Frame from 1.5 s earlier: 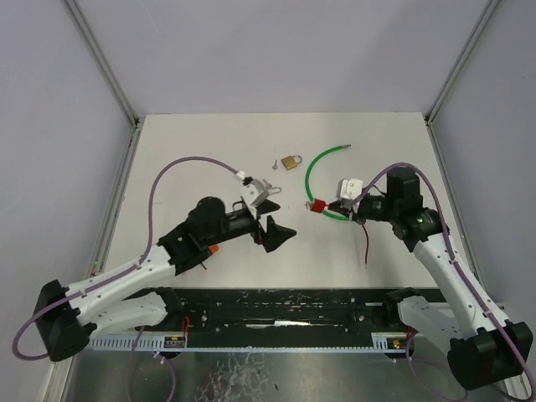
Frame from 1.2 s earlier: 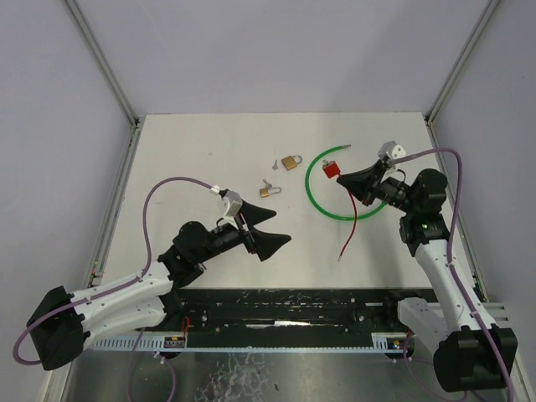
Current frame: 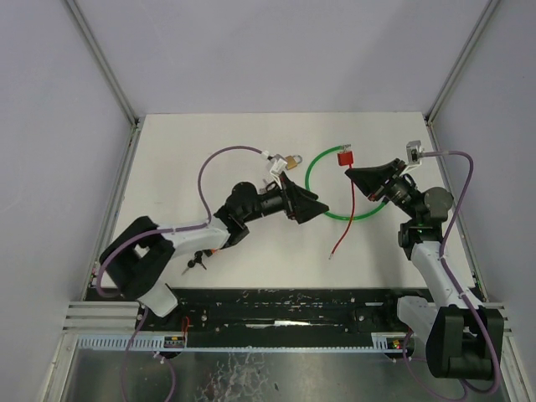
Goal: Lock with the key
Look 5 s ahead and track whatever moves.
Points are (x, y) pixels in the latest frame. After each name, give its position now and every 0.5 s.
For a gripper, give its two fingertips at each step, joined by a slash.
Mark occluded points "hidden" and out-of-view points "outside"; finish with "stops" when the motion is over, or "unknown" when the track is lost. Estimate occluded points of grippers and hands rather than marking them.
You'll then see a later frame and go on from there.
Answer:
red cable padlock: (348, 185) (347, 188) (344, 191) (328, 211) (318, 224) (317, 231) (316, 236) stops
robot's left gripper: (319, 196)/(329, 206) (353, 193)/(359, 199) (357, 190)/(358, 190) (334, 211)/(335, 212) (328, 228)/(328, 230) (330, 231)/(330, 232) (331, 234)/(331, 236) (329, 236)/(329, 237) stops
robot's right gripper: (348, 169)/(349, 169) (347, 172)/(347, 171) (344, 174)/(345, 173) (339, 204)/(346, 178) (335, 221)/(338, 197) (349, 212)/(348, 193) (342, 220)/(338, 211) (338, 217)/(338, 216) (341, 219)/(339, 211) (338, 218)/(337, 211) (338, 223)/(336, 215)

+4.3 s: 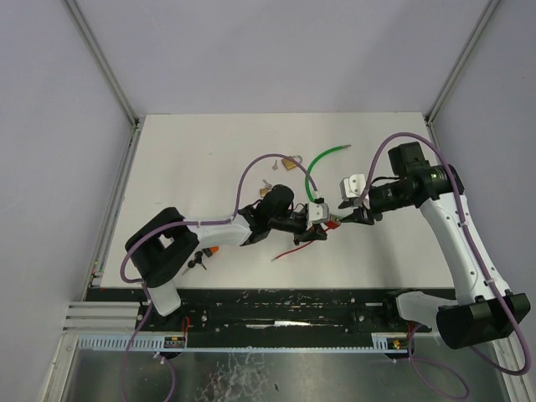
red cable padlock: (313, 235) (312, 236) (312, 236) (312, 232) (312, 227) (312, 224) stops
robot's left gripper: (328, 237)/(328, 238) (326, 238)/(326, 240) (326, 239)/(326, 240) (326, 239)/(326, 241) (322, 231)/(323, 232) (323, 225)/(323, 227) (322, 224)/(322, 225) (322, 222)/(323, 223) stops
robot's right gripper: (341, 221)/(339, 209) (337, 220)/(336, 214) (336, 224)/(335, 219) (335, 220)/(335, 220) (336, 227)/(341, 198) (328, 218)/(336, 194) (336, 220)/(339, 208) (327, 226)/(329, 215) (321, 220)/(324, 207) (319, 213)/(322, 203) (319, 208)/(321, 202)

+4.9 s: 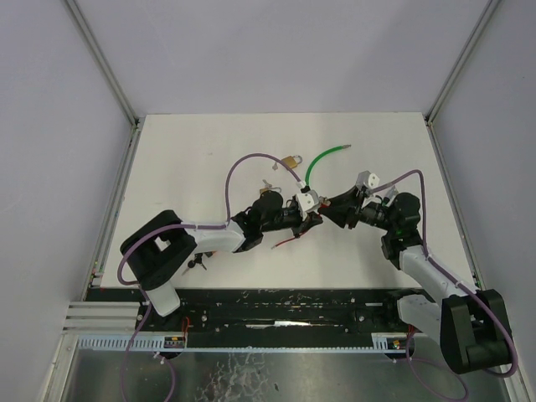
red cable padlock: (310, 222) (311, 227) (317, 229) (326, 221) (331, 219) (331, 220) (328, 227) (324, 233) (321, 236) (318, 238) (316, 239)
robot's left gripper: (323, 219)/(323, 221) (322, 218)/(324, 223) (299, 202)/(313, 224) (272, 198)/(290, 217) (283, 231)/(293, 236) (292, 224)/(305, 233) (309, 212)/(320, 231) (328, 219)/(336, 236) (334, 229)/(335, 231) stops
robot's right gripper: (318, 209)/(321, 202) (322, 210)/(324, 206) (327, 213)/(328, 209) (334, 205)/(335, 201) (338, 203)/(339, 199) (338, 205)/(340, 201) (335, 212)/(336, 208) (331, 217)/(331, 213) (326, 223)/(325, 218) (325, 229)/(324, 216) (326, 229)/(326, 209)

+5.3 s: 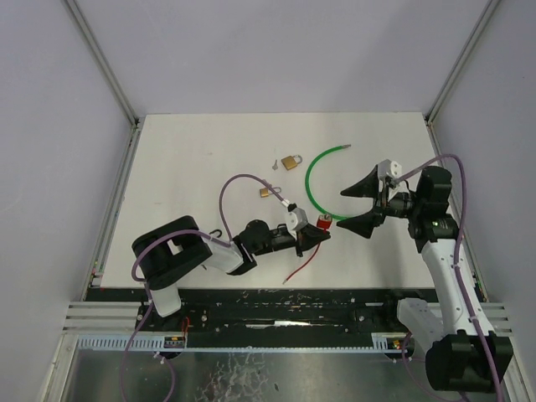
red cable padlock: (314, 240) (314, 239) (315, 239) (317, 239) (318, 239) (320, 239) (326, 237) (337, 225) (344, 217) (345, 214) (344, 212)
robot's left gripper: (329, 232)/(330, 233) (328, 230)/(328, 231) (329, 229)/(330, 230) (333, 228)/(334, 230) (336, 228)/(336, 230) (336, 229)/(336, 230) (326, 220)/(336, 239) (302, 217)/(313, 234) (311, 243)/(316, 239) (310, 244)/(319, 237) (299, 242)/(311, 234)
robot's right gripper: (337, 222)/(340, 194) (329, 237)/(329, 217) (322, 234)/(322, 220) (321, 225)/(321, 216) (320, 223)/(320, 217) (320, 223)/(320, 218) (326, 218)/(327, 213) (343, 201)/(345, 197) (351, 191)/(354, 188) (354, 187)/(356, 184) (357, 183)/(360, 181)

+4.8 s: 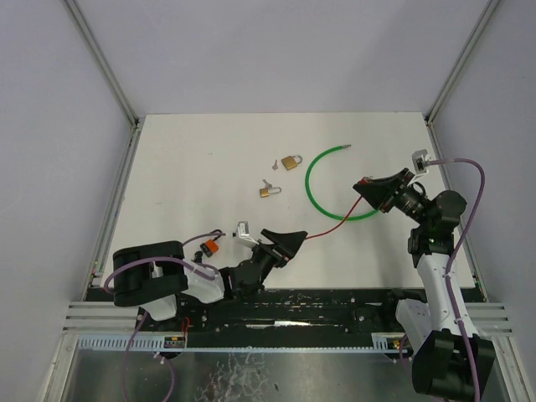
red cable padlock: (344, 213) (345, 212) (346, 211) (344, 211) (346, 212) (345, 211) (344, 211) (345, 217) (345, 224) (341, 217) (347, 194)
robot's left gripper: (295, 242)/(305, 233) (298, 242)/(310, 235) (314, 234)/(322, 224) (301, 230)/(307, 222) (316, 229)/(320, 222) (318, 227)/(322, 221) (316, 219)/(317, 219) (332, 222)/(333, 223) (339, 241)/(339, 242) (321, 227)/(322, 230) (282, 191)/(289, 202)
robot's right gripper: (356, 184)/(359, 181) (359, 182)/(361, 180) (359, 181)/(361, 180) (359, 181)/(361, 180) (359, 183)/(361, 182) (360, 182)/(362, 181) (357, 186)/(360, 184) (351, 191)/(353, 189) (342, 200)/(343, 197) (343, 198)/(344, 195) (365, 171)/(366, 169)

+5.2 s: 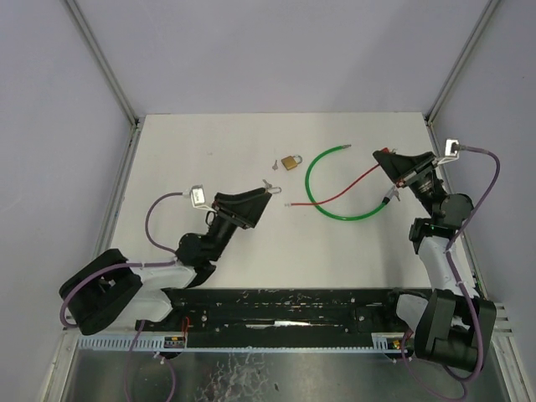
red cable padlock: (352, 180) (354, 169) (355, 164) (355, 167) (354, 169) (348, 193) (344, 209) (343, 216) (341, 218) (339, 219) (336, 220)
robot's left gripper: (265, 189)/(270, 193) (298, 195)/(304, 193) (308, 181)/(314, 179) (311, 175)/(313, 174) (310, 170)/(311, 170) (323, 181)/(324, 182) (336, 219)/(337, 220) (338, 226)/(339, 226) (338, 225)/(338, 226) (335, 221)/(336, 222) (333, 223)/(333, 224)
robot's right gripper: (377, 151)/(376, 151) (391, 129)/(390, 130) (389, 136)/(388, 137) (388, 139)/(387, 141) (380, 147)/(380, 148) (350, 170)/(351, 168) (338, 185)/(340, 183) (332, 196)/(333, 193) (330, 200)/(331, 197) (329, 202)/(330, 199) (326, 206)/(327, 203)

